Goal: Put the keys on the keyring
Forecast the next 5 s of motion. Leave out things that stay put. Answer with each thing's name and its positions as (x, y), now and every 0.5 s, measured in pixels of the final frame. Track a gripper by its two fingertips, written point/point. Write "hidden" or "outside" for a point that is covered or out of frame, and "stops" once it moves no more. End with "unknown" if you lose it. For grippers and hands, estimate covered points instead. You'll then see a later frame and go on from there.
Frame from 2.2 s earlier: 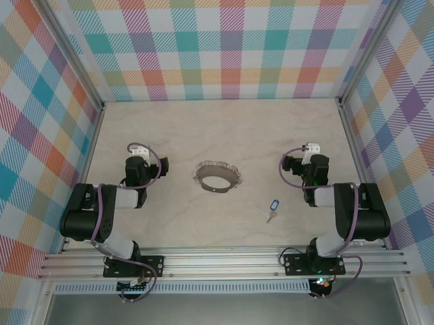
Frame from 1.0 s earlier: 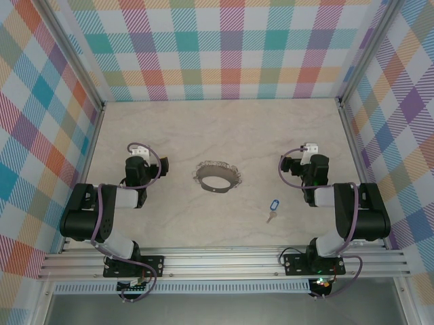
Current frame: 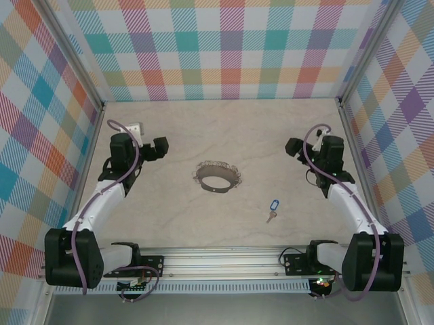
robot's left gripper: (140, 142)/(162, 139) (151, 143)/(171, 137) (160, 154)/(181, 149) (163, 156)/(183, 152) (164, 157)/(184, 152) stops
robot's right gripper: (290, 142)/(308, 151) (245, 185)/(258, 187) (234, 189)/(244, 190) (228, 183)/(236, 183) (229, 184)/(237, 183) (231, 187)/(238, 183) (230, 192)/(236, 187) (231, 190)/(236, 186) (233, 188)/(236, 185) (234, 180)/(234, 180) (231, 183)/(235, 180)

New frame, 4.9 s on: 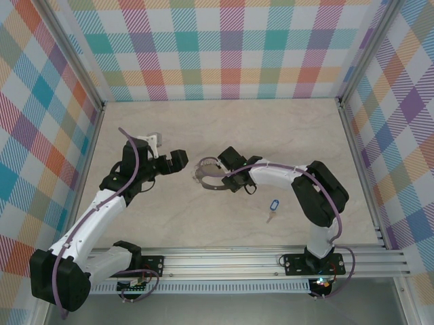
large metal keyring with hooks: (216, 174) (216, 174) (216, 174) (216, 173) (221, 170) (229, 174) (227, 167) (226, 171) (227, 171) (229, 169) (232, 168)
robot's left gripper: (165, 159)/(185, 155) (164, 159)/(185, 155) (165, 159)/(185, 155) (164, 157)/(184, 153) (157, 149)/(178, 143) (179, 146)/(194, 144) (208, 149)/(213, 150) (224, 151)/(226, 152) (225, 149)/(228, 151) (228, 152)/(230, 153) (231, 151)/(231, 151)
robot's right gripper: (231, 183)/(235, 180) (234, 184)/(237, 182) (234, 184)/(237, 182) (235, 182)/(235, 181) (232, 167)/(233, 166) (231, 160)/(231, 160) (229, 159)/(229, 158) (230, 156)/(230, 156) stops

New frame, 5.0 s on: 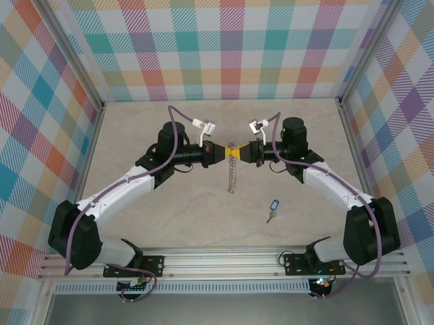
robot's left gripper: (231, 151)/(231, 151) (228, 151)/(228, 151) (228, 149)/(230, 150) (232, 150)/(232, 150) (231, 147)/(231, 147) (228, 145)/(228, 145) (230, 150)/(230, 150) (232, 150)/(232, 151) (233, 150)/(233, 150) (231, 147)/(233, 148) (215, 136)/(220, 139)
robot's right gripper: (232, 153)/(232, 153) (230, 153)/(230, 153) (230, 153)/(230, 153) (232, 154)/(232, 153) (232, 152)/(232, 151) (241, 150)/(241, 147) (242, 146)/(243, 143) (236, 149)/(237, 146) (234, 150)/(234, 148) (236, 151)/(236, 151) (248, 147)/(248, 147)

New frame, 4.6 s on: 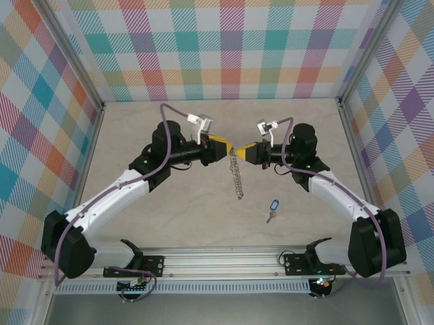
large metal keyring with hooks: (235, 173) (238, 164) (241, 156) (240, 151) (240, 150) (239, 152) (234, 155) (229, 153) (230, 147) (229, 140) (227, 133)
robot's left gripper: (227, 142)/(232, 146) (218, 137)/(222, 140) (230, 139)/(233, 141) (238, 132)/(241, 135) (241, 130)/(242, 132) (241, 131)/(241, 132) (237, 135)/(237, 135) (225, 133)/(225, 133) (224, 135)/(225, 136) (225, 118)/(225, 118) (223, 114)/(223, 114)
robot's right gripper: (237, 152)/(237, 152) (251, 145)/(251, 144) (249, 136)/(249, 136) (245, 131)/(245, 131) (244, 130)/(244, 130) (244, 130)/(244, 130) (248, 131)/(252, 126) (263, 135)/(275, 137) (264, 157)/(280, 163) (260, 164)/(273, 170) (261, 166)/(274, 173)

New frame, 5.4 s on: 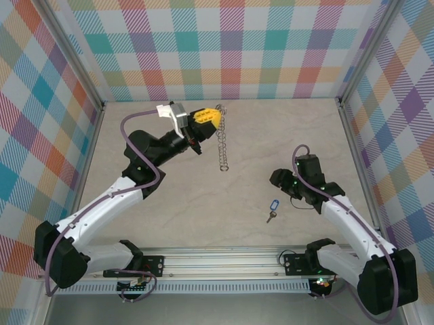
large metal keyring with hooks: (222, 138) (216, 148) (214, 149) stops
robot's left gripper: (220, 113)/(220, 113) (212, 128)/(212, 128) (209, 131)/(209, 131) stops
robot's right gripper: (273, 178)/(282, 184) (278, 199)/(284, 203) (273, 205)/(279, 209) (272, 207)/(276, 210) (271, 208)/(275, 211) (273, 207)/(278, 211) (273, 209)/(278, 212) (271, 208)/(276, 210) (269, 206)/(275, 209) (271, 207)/(271, 207) (270, 206)/(271, 207)

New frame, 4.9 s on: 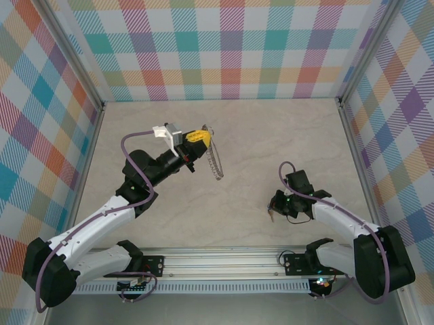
large metal keyring with hooks: (213, 152) (212, 152) (212, 152) (213, 153) (216, 156) (220, 157) (224, 160) (234, 156) (231, 158) stops
key with blue tag: (271, 210) (271, 211) (271, 211) (269, 194) (263, 154) (258, 144) (258, 142) (243, 146) (239, 143) stops
robot's left gripper: (209, 134)/(209, 134) (209, 134)/(209, 134) (209, 134)/(209, 134) (209, 134)/(209, 134) (213, 138)/(213, 138) (219, 136)/(219, 136) (224, 137)/(224, 137) (230, 136)/(230, 137) stops
robot's right gripper: (271, 206)/(271, 206) (270, 207)/(271, 208) (269, 207)/(271, 208) (267, 188)/(267, 188) (266, 145)/(267, 145) (261, 138)/(262, 137) (262, 133)/(262, 133) (247, 137)/(247, 136) (242, 135)/(242, 134) (238, 132)/(238, 132) (240, 131)/(240, 130)

